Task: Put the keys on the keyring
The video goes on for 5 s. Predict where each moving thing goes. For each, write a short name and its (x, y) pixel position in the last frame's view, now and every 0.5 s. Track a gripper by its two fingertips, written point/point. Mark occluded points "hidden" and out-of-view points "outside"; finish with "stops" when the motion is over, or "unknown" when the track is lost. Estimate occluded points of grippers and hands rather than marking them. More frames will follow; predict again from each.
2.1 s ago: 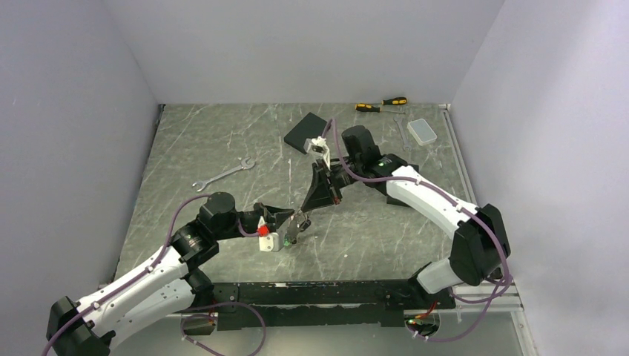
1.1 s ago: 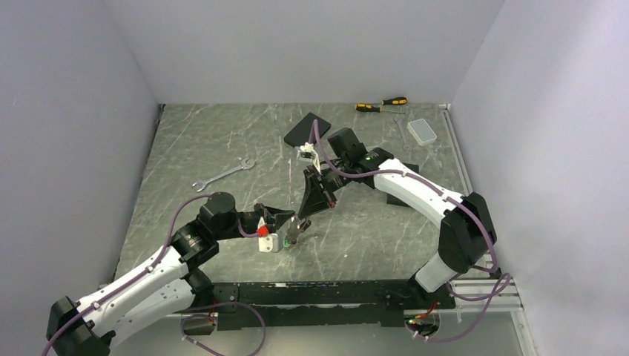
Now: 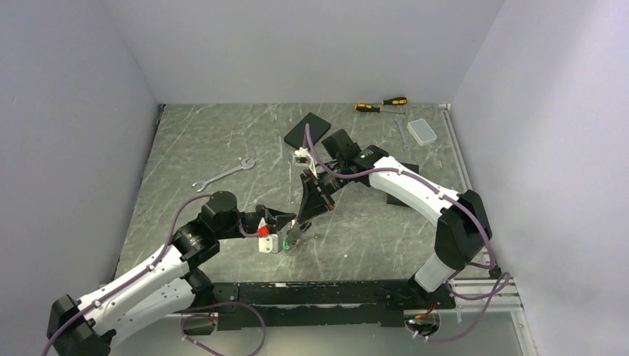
large metal keyring with tagged keys: (294, 231) (294, 232) (294, 233) (294, 234) (294, 232) (294, 228) (293, 224) (292, 220) stops
robot's left gripper: (295, 216)/(295, 216) (295, 217)/(295, 217) (295, 217)/(295, 217) (295, 219)/(295, 219) (294, 217)/(294, 217) (293, 214)/(293, 214) (292, 201)/(292, 201) stops
robot's right gripper: (298, 221)/(298, 221) (299, 224)/(299, 224) (300, 225)/(300, 225) (301, 227)/(301, 227) (304, 233)/(302, 227) (305, 222)/(305, 214) (301, 208)/(306, 200) (292, 208)/(297, 199) (292, 203)/(295, 198) (295, 200)/(295, 200) (299, 198)/(299, 198)

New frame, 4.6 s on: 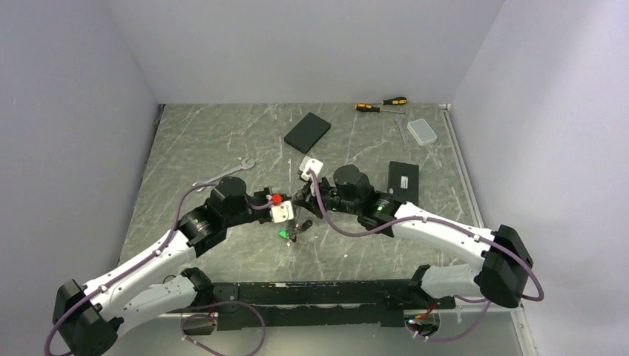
large metal keyring with tagged keys: (293, 217) (294, 215) (295, 215) (294, 218) (295, 225) stops
small silver key: hidden hidden (298, 201) (301, 204) (303, 212) (302, 213) stops
robot's left gripper: (290, 198)/(290, 198) (292, 197)/(292, 197) (289, 198)/(289, 198) (291, 204)/(291, 204) (293, 208)/(293, 208) stops
robot's right gripper: (296, 200)/(296, 200) (300, 198)/(300, 198) (305, 196)/(306, 196) (308, 204)/(308, 204) (305, 213)/(305, 213) (304, 211)/(304, 211) (303, 212)/(303, 211) stops

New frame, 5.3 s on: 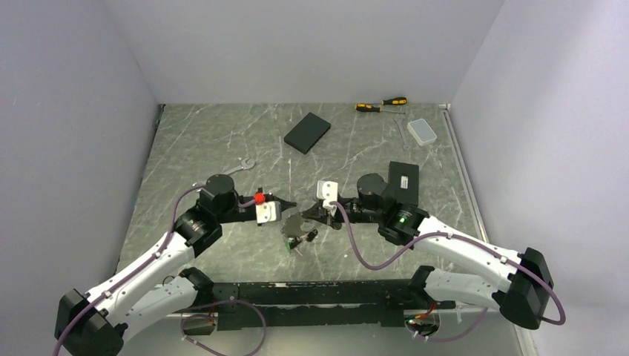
large metal keyring with tagged keys: (294, 226) (307, 244) (308, 248) stops
small silver key: (302, 216) (308, 218) (332, 205) (355, 185) (359, 187) stops
robot's left gripper: (295, 204)/(295, 204) (294, 198)/(294, 198) (301, 195)/(305, 217) (311, 228)/(306, 246) (323, 258)/(314, 268) (323, 268)/(316, 273) (323, 271)/(317, 275) (325, 268)/(320, 272) (329, 258)/(322, 265) (327, 261)/(324, 268) (329, 262)/(327, 268)
robot's right gripper: (302, 215)/(302, 215) (302, 215)/(302, 215) (328, 195)/(329, 195) (365, 174)/(365, 174) (369, 179)/(369, 178) stops

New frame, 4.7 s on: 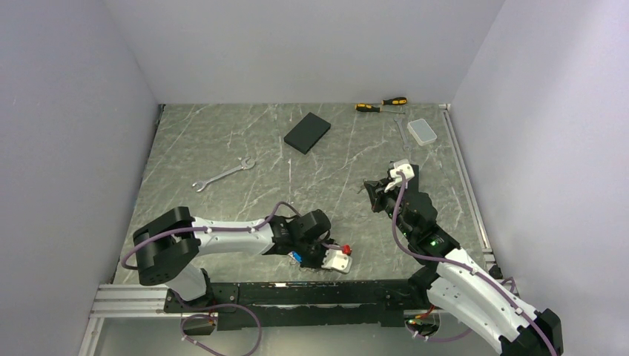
large metal keyring with tagged keys: (311, 250) (311, 250) (311, 250) (311, 250) (312, 251) hidden (304, 239) (300, 232) stops
robot's left gripper: (328, 262)/(325, 268) (328, 262)/(327, 269) (327, 264)/(325, 271) (328, 267)/(327, 269) (329, 269)/(329, 269) (327, 263)/(327, 263) (320, 247)/(320, 247) (319, 245)/(315, 250) (316, 229)/(313, 238) (318, 236)/(317, 243) (317, 241)/(317, 247)

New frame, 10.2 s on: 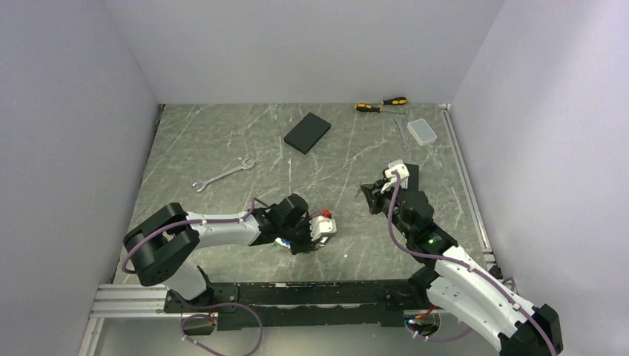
small silver key: (358, 193) (357, 193) (352, 193) (337, 197) (321, 210) (314, 224) (313, 230) stops
robot's left gripper: (315, 247)/(315, 249) (314, 246)/(314, 246) (311, 234)/(311, 234) (309, 224)/(309, 224) stops
robot's right gripper: (363, 184)/(363, 184) (363, 184)/(363, 184) (357, 187)/(357, 187) (341, 187)/(341, 187) (320, 205)/(320, 205) (316, 221)/(316, 221) (314, 225)/(314, 225) stops

